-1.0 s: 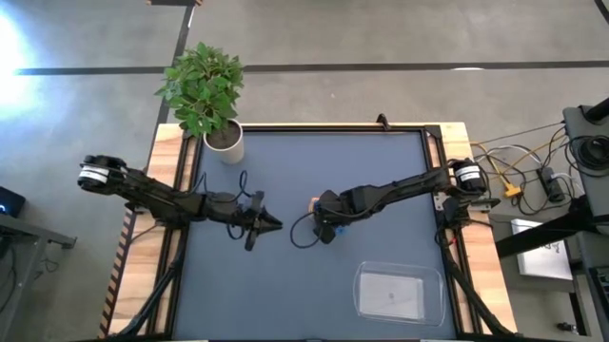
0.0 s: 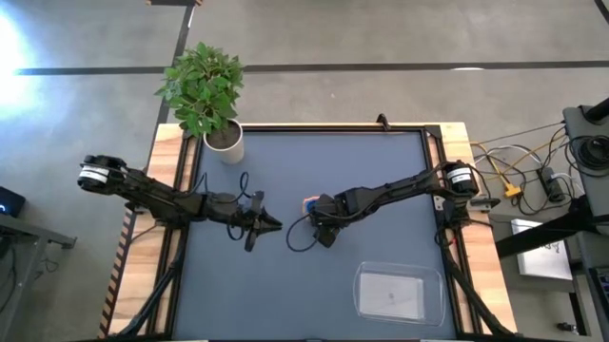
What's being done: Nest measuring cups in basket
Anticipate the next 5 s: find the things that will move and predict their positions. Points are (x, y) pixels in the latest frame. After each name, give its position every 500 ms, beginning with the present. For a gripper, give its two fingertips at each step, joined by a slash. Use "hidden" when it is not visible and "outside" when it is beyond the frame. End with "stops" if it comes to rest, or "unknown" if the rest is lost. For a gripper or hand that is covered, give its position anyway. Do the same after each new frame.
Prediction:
stack of nested colorful measuring cups: (320, 213) (319, 221) (341, 239) (373, 273) (386, 288) (385, 290) stops
robot's left gripper: (282, 225)/(282, 228) (282, 226)/(282, 228) (282, 226)/(282, 228) (282, 226)/(282, 228) (282, 226)/(282, 228) (284, 226)/(284, 228) (284, 226)/(284, 228) (282, 231)/(280, 233) (262, 199)/(261, 201) (237, 189)/(237, 191) (239, 192)/(239, 195)
robot's right gripper: (328, 225)/(332, 219) (330, 233)/(333, 227) (351, 252)/(354, 245) (397, 294)/(400, 286) (398, 309)/(401, 301) (400, 309)/(403, 302) (404, 321)/(410, 302) (372, 280)/(373, 270) (359, 220)/(359, 220) (384, 203)/(384, 203) (387, 207)/(387, 207)

